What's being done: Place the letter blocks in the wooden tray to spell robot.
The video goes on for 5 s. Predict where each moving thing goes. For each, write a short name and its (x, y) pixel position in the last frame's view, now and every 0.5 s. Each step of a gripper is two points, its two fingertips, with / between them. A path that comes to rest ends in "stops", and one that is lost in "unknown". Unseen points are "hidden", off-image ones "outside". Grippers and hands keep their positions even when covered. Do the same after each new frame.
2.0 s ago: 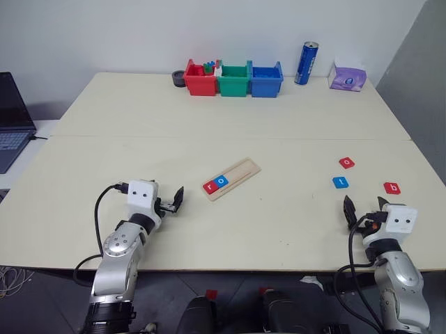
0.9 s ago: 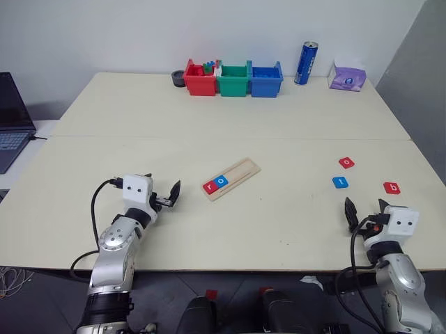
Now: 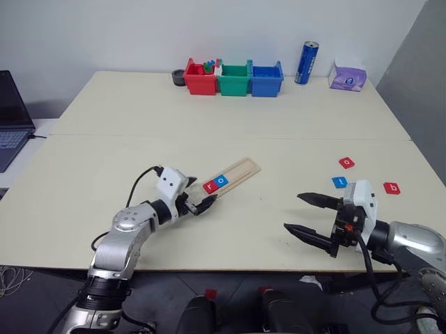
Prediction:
wooden tray: (231, 179) (230, 178) (230, 178) (230, 177) (235, 188) (265, 216) stops
red letter r block: (210, 187) (210, 187) (210, 186) (210, 186) (213, 197) (237, 214) stops
blue letter o block: (221, 181) (221, 181) (221, 180) (221, 180) (224, 191) (251, 214) stops
left gripper: (197, 178)/(218, 194) (203, 178)/(222, 194) (205, 178)/(223, 194) (208, 178)/(224, 193) (209, 188)/(224, 207) (241, 203)/(243, 230) (245, 203)/(244, 230) (240, 201)/(239, 229) (235, 199)/(234, 228) (235, 196)/(236, 226) (235, 190)/(240, 221)
right gripper: (284, 224)/(297, 196) (279, 225)/(292, 195) (276, 229)/(287, 197) (272, 233)/(283, 199) (274, 241)/(285, 206) (294, 266)/(303, 231) (295, 265)/(304, 230) (297, 259)/(307, 224) (300, 252)/(310, 218) (324, 229)/(337, 204) (357, 202)/(375, 188)

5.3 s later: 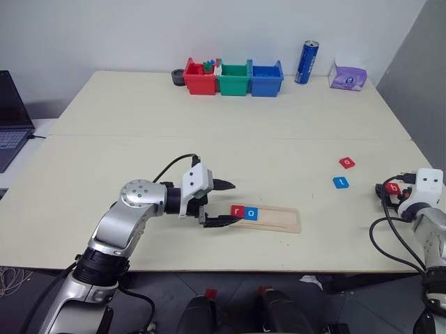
red letter b block: (392, 189) (383, 197) (361, 210) (341, 216) (340, 216) (340, 216) (340, 216) (324, 217) (285, 214) (274, 212) (268, 213)
left gripper: (236, 186)/(242, 218) (229, 191)/(236, 222) (219, 195)/(226, 225) (216, 198)/(222, 229) (210, 197)/(217, 227) (212, 194)/(219, 223) (215, 193)/(221, 223) (214, 195)/(220, 225) stops
right gripper: (377, 185)/(398, 178) (372, 198)/(390, 190) (355, 213)/(369, 205) (331, 218)/(349, 210) (329, 214)/(357, 210) (335, 222)/(353, 206) (337, 225)/(345, 206) (321, 224)/(324, 210) (282, 221)/(285, 206) (271, 219)/(274, 204) (265, 220)/(269, 205)

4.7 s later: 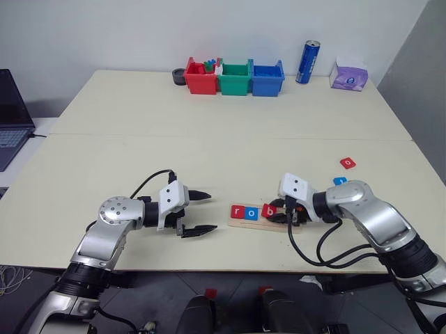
left gripper: (212, 196)/(218, 226) (212, 196)/(218, 225) (213, 196)/(220, 225) (215, 196)/(222, 226) (217, 196)/(224, 225) (217, 196)/(224, 226) (216, 198)/(223, 227) (216, 198)/(223, 228) (216, 198)/(223, 228) (219, 193)/(227, 222) (223, 186)/(231, 215)
right gripper: (266, 219)/(269, 204) (265, 221)/(268, 206) (262, 222)/(268, 193) (274, 225)/(277, 210) (277, 217)/(278, 214) (272, 214)/(272, 212) (265, 217)/(265, 215) (256, 222)/(257, 219) (254, 221)/(255, 219) (284, 191)/(295, 186) (324, 155)/(346, 148)

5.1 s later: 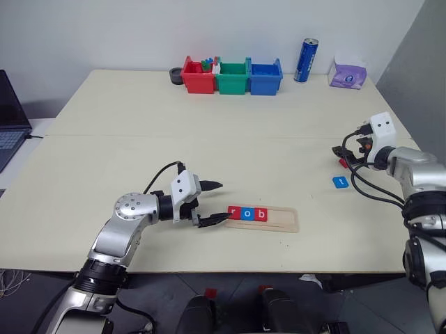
red letter o block: (347, 163) (347, 163) (344, 161) (339, 159) (323, 208) (324, 217) (327, 216) (327, 216) (326, 213) (297, 214) (283, 215)
right gripper: (332, 148)/(356, 140) (337, 166)/(360, 159) (334, 164)/(358, 159) (333, 162)/(348, 157) (316, 212)/(332, 207) (315, 208)/(338, 204) (316, 199)/(343, 191) (317, 222)/(325, 197) (315, 219)/(318, 207) (286, 221)/(288, 207) (273, 221)/(276, 200)

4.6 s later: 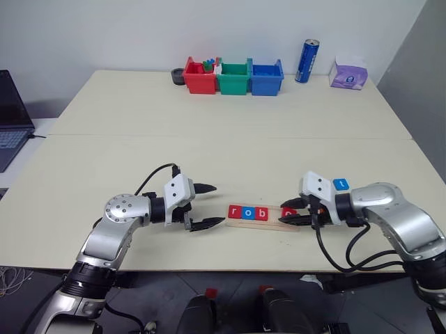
red letter o block: (289, 214) (282, 215) (276, 216) (276, 216) (275, 215) (275, 214) (275, 213) (275, 213) (275, 213) (272, 213) (268, 214)
right gripper: (278, 219)/(280, 206) (271, 221)/(275, 199) (273, 224)/(277, 199) (277, 231)/(280, 223) (267, 228)/(269, 225) (266, 223)/(267, 220) (269, 222)/(270, 219) (274, 216)/(275, 213) (284, 213)/(285, 210) (281, 213)/(282, 210) (290, 201)/(293, 195)

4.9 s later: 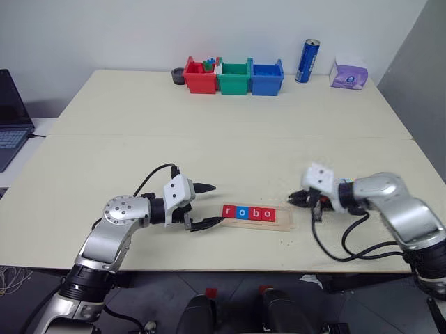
blue letter t block: (340, 184) (340, 185) (340, 185) (339, 192) (329, 216) (328, 216) (328, 216) (323, 216) (301, 214) (284, 216) (283, 215)
right gripper: (286, 202)/(289, 196) (304, 197)/(311, 190) (322, 192)/(334, 183) (332, 196)/(347, 187) (319, 216)/(338, 209) (311, 210)/(337, 201) (318, 229)/(331, 207) (317, 227)/(323, 207) (297, 221)/(301, 207) (281, 224)/(284, 208) (279, 224)/(282, 207)

